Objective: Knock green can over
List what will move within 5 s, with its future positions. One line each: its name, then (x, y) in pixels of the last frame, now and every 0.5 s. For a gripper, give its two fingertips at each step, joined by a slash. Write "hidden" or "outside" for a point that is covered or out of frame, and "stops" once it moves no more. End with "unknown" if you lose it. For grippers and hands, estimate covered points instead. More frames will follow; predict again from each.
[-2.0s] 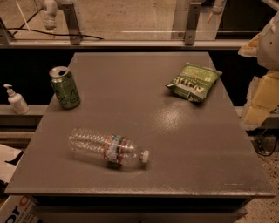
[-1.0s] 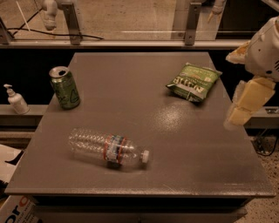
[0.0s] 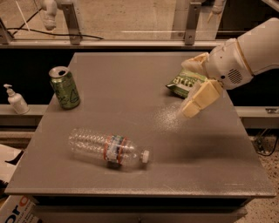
robot gripper: (181, 115)/(183, 65) (162, 115)/(169, 68) (160, 117)/(167, 70) (143, 118)/(156, 76) (124, 110)/(143, 74) (99, 102)/(126, 66) (98, 105)/(124, 66) (91, 107)/(116, 68) (82, 106)/(107, 69) (68, 103)/(96, 68) (59, 97)/(80, 71)

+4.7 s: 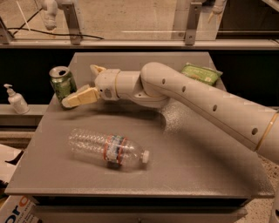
green can: (65, 88) (65, 85) (67, 83) (75, 76) (87, 69) (101, 72) (115, 79) (126, 87) (131, 91) (129, 94) (128, 95)
robot gripper: (64, 103)/(92, 67) (56, 94)/(75, 73) (57, 91)/(71, 75) (67, 84)/(80, 68) (79, 78)/(89, 62) (95, 81)/(102, 66) (111, 89)/(116, 74) (124, 98)/(127, 83) (130, 103)/(131, 87) (129, 106)/(130, 90) (127, 106)/(128, 91)

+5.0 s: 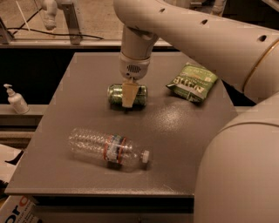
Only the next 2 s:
robot gripper: (127, 106)/(128, 91) (126, 111)/(129, 85) (126, 113)/(131, 78) (127, 115)/(138, 74) (132, 116)/(154, 75)

